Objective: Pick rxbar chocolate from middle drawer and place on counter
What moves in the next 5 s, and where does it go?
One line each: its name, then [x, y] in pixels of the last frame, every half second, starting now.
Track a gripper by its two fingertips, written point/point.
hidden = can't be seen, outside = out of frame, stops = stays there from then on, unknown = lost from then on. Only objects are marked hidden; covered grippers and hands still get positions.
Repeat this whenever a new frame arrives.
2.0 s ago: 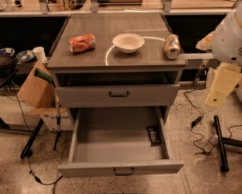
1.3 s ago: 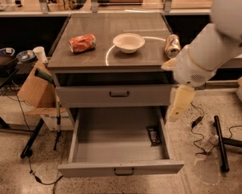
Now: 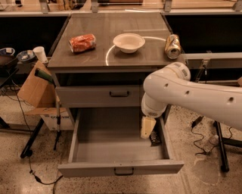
robot gripper with yellow fingers: [144, 138]/[145, 120] [143, 136]/[144, 119] [142, 135]/[142, 118] [146, 134]/[146, 118] [150, 136]/[150, 120] [152, 138]/[151, 122] [155, 140]/[153, 124] [157, 143]/[155, 127] [158, 148]/[156, 131] [156, 149]/[154, 132] [151, 145]/[150, 130]

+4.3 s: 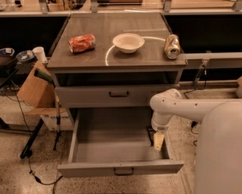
robot gripper with yellow fingers: [157, 150]/[155, 133] [153, 146]/[152, 131] [152, 146]/[151, 131] [153, 148]/[152, 132] [154, 150]/[152, 134] [154, 151]/[152, 135] [154, 151]/[152, 135] [155, 152]/[153, 136] [156, 153]/[153, 136] stops

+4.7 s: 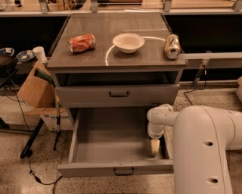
black rxbar chocolate bar: [154, 136] [154, 136] [154, 136] [154, 138] [156, 140] [157, 141] [158, 141] [159, 140] [159, 137] [160, 132] [160, 124]
robot gripper with yellow fingers: [155, 155]/[153, 138] [154, 155]/[152, 138] [154, 154]/[153, 139] [154, 152]/[153, 140] [154, 147]/[154, 144] [154, 147]/[154, 144] [155, 147]/[155, 145] [156, 146]/[157, 144] [157, 143]/[157, 140] [158, 139]/[158, 136] [158, 131]/[158, 128]

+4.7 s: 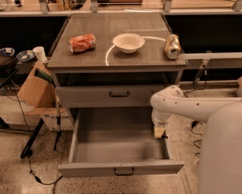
black rxbar chocolate bar: [160, 131] [160, 121] [160, 112] [159, 101] [152, 87] [152, 82] [156, 82] [159, 82] [158, 80] [150, 72] [148, 64]
robot gripper with yellow fingers: [158, 137]/[158, 135] [158, 128]/[158, 125] [158, 119]/[158, 116] [156, 108]/[157, 106] [149, 95]/[150, 92] [149, 91]/[150, 88] [152, 92]/[154, 89] [155, 93]/[156, 89] [154, 91]/[155, 87] [147, 84]/[149, 80] [144, 75]/[146, 71]

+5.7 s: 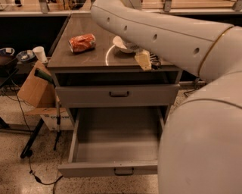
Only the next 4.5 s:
black rxbar chocolate bar: [152, 59] [157, 58] [161, 55] [163, 52] [161, 50] [159, 49] [155, 48] [153, 47] [154, 45] [154, 44]
robot gripper with yellow fingers: [147, 70]/[149, 66] [153, 68]/[155, 65] [158, 65]/[159, 61] [160, 61]/[160, 58] [158, 59]/[158, 56] [156, 57]/[156, 55] [153, 56]/[154, 54] [150, 56]/[151, 53] [150, 53]/[151, 50] [150, 51]/[152, 47]

